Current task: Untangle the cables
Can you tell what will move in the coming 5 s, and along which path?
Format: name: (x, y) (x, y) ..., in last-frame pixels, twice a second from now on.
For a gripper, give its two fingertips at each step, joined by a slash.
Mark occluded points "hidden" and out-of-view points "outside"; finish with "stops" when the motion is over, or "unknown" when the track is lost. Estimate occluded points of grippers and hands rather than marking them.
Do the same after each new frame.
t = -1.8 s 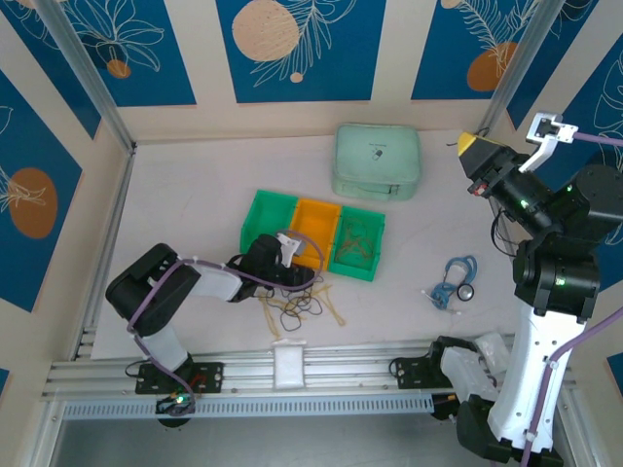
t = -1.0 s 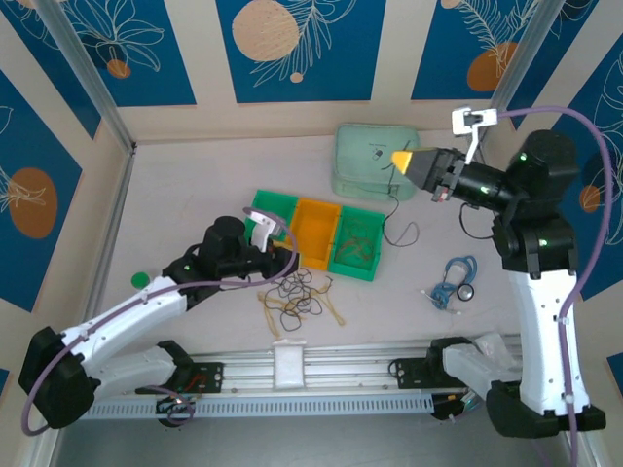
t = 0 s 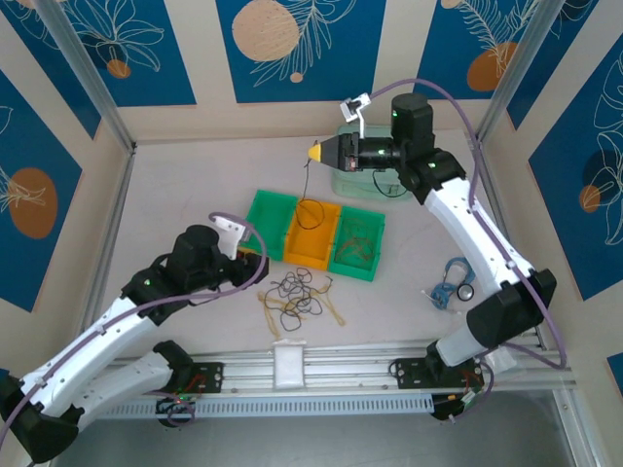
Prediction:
black cable: (309, 202) (311, 219) (314, 230) stops
yellow cable: (331, 306) (331, 306) (331, 306) (331, 306) (331, 306) (331, 306) (331, 306) (332, 307) (337, 310) stops
robot's left gripper: (255, 253)/(269, 259) (250, 254)/(265, 259) (250, 256)/(265, 261) (249, 258)/(264, 263) (260, 271)/(272, 276) (263, 274)/(276, 277) (262, 278)/(275, 281) stops
robot's right gripper: (310, 153)/(311, 153) (305, 177)/(306, 177) (303, 216)/(304, 216) (312, 223)/(317, 221) (327, 252)/(333, 250) (348, 316)/(354, 315) (340, 318)/(347, 317) (341, 323)/(348, 322) (339, 323)/(343, 322) (343, 324)/(343, 324) (353, 328)/(353, 328)

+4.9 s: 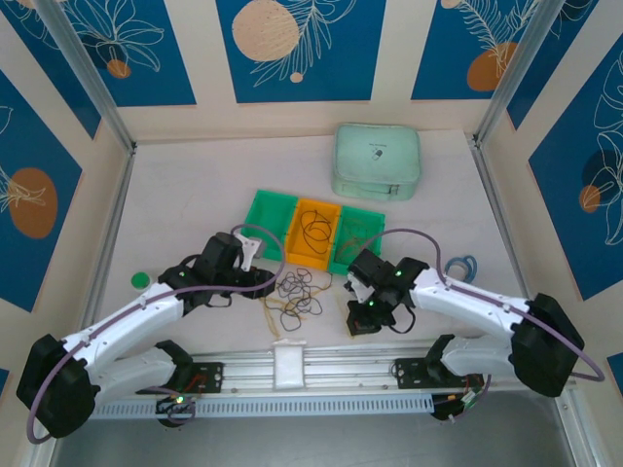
yellow cable: (346, 316) (317, 281) (289, 245) (265, 217) (262, 217) (267, 237) (272, 233) stops
robot's left gripper: (261, 277)/(274, 280) (237, 253)/(254, 255) (227, 254)/(245, 256) (224, 256)/(242, 258) (224, 257)/(242, 258) (230, 261)/(247, 263) (251, 286)/(259, 288) stops
robot's right gripper: (354, 333)/(354, 333) (311, 267)/(311, 267) (277, 236)/(277, 236) (267, 236)/(269, 236) (264, 233)/(267, 234) (270, 240)/(274, 240) (309, 287)/(313, 286) (307, 301)/(312, 298) (306, 302)/(311, 298) (304, 304)/(309, 301) (307, 292)/(307, 292)

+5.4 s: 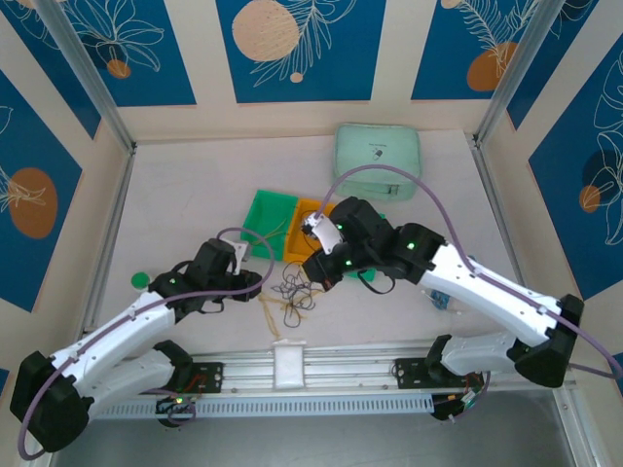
black cable: (295, 294) (302, 260) (310, 234) (310, 211) (308, 221) (304, 236) (308, 239) (310, 236) (311, 237) stops
robot's left gripper: (250, 281)/(259, 282) (250, 279)/(259, 280) (243, 275)/(255, 277) (239, 276)/(252, 277) (237, 276)/(249, 278) (236, 276)/(249, 278) (237, 277)/(250, 279) stops
robot's right gripper: (304, 269)/(304, 269) (312, 239)/(312, 239) (317, 204)/(318, 204) (315, 183)/(316, 183) (315, 192)/(315, 192) (314, 223)/(314, 223) (319, 230)/(320, 230) (331, 214)/(331, 214) (314, 223)/(315, 223) (314, 222)/(319, 220) (307, 242)/(313, 240)

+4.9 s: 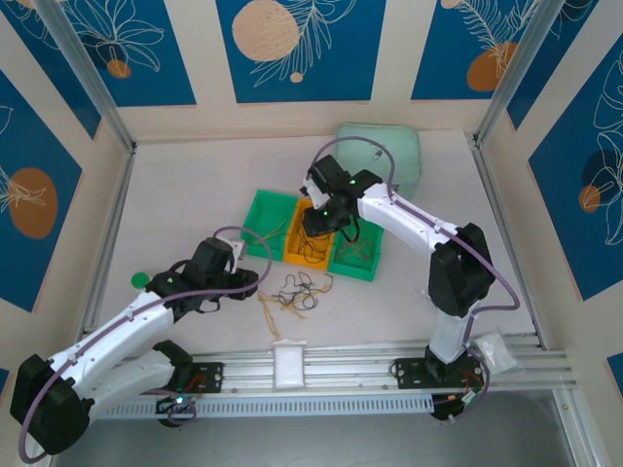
robot's left gripper: (241, 277)/(254, 279) (241, 276)/(253, 278) (240, 276)/(253, 278) (240, 276)/(252, 278) (239, 276)/(251, 278) (238, 276)/(251, 278) (236, 277)/(251, 280) (256, 285)/(259, 286) (275, 287)/(284, 292) (247, 266)/(264, 269) (238, 275)/(255, 277)
robot's right gripper: (311, 232)/(317, 230) (304, 256)/(311, 253) (304, 251)/(310, 249) (307, 246)/(313, 245) (310, 242)/(311, 242) (306, 233)/(307, 233) (304, 241)/(310, 240) (312, 227)/(318, 226) (327, 269)/(332, 268) (297, 279)/(304, 276) (301, 279)/(308, 276)

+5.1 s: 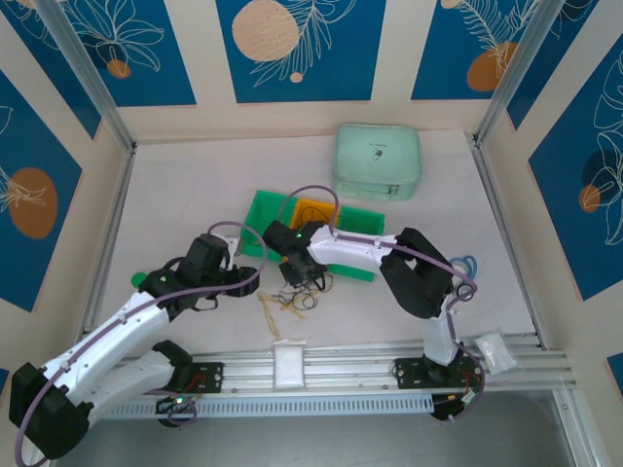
black cable: (306, 289) (306, 289) (307, 279) (308, 266) (308, 255) (306, 254) (309, 253) (328, 246) (346, 239) (352, 234) (337, 233)
robot's left gripper: (238, 275)/(255, 277) (237, 279)/(254, 280) (241, 278)/(256, 279) (252, 274)/(266, 277) (284, 275)/(292, 285) (289, 274)/(297, 286) (292, 270)/(299, 279) (293, 272)/(293, 273) (282, 274)/(283, 274) (277, 276)/(277, 276) (277, 269)/(277, 269)
robot's right gripper: (301, 280)/(308, 276) (301, 274)/(302, 273) (301, 252)/(302, 252) (308, 242)/(308, 242) (313, 235)/(314, 235) (309, 238)/(309, 238) (307, 240)/(307, 240) (328, 226)/(328, 226) (367, 212)/(367, 212) (345, 215)/(346, 215) (316, 212)/(316, 212)

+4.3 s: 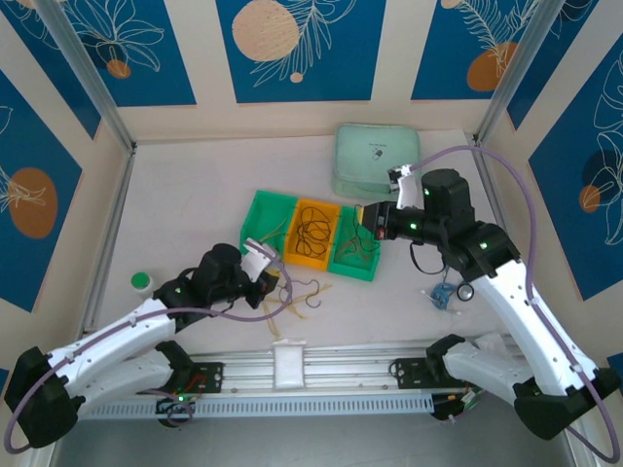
black cable: (357, 234) (343, 233) (329, 232) (314, 231) stops
black cable: (299, 290) (298, 288) (297, 285) (296, 283) (291, 275) (286, 268) (286, 266) (286, 266) (285, 265) (289, 260) (304, 247)
robot's left gripper: (278, 276)/(279, 276) (277, 271)/(277, 271) (276, 263)/(276, 263) (273, 261)/(273, 261) (272, 253)/(272, 253) (275, 242)/(275, 242) (275, 241)/(275, 241) (275, 241)/(275, 241) (273, 241)/(274, 241) (271, 244)/(271, 244) (297, 241)/(297, 241)
robot's right gripper: (360, 213)/(361, 213) (324, 211)/(324, 211) (308, 211)/(308, 211) (305, 212)/(307, 212) (311, 216)/(316, 216) (310, 261)/(313, 259) (301, 269)/(304, 265) (297, 277)/(301, 273) (294, 275)/(294, 275) (305, 250)/(305, 250) (311, 228)/(311, 228)

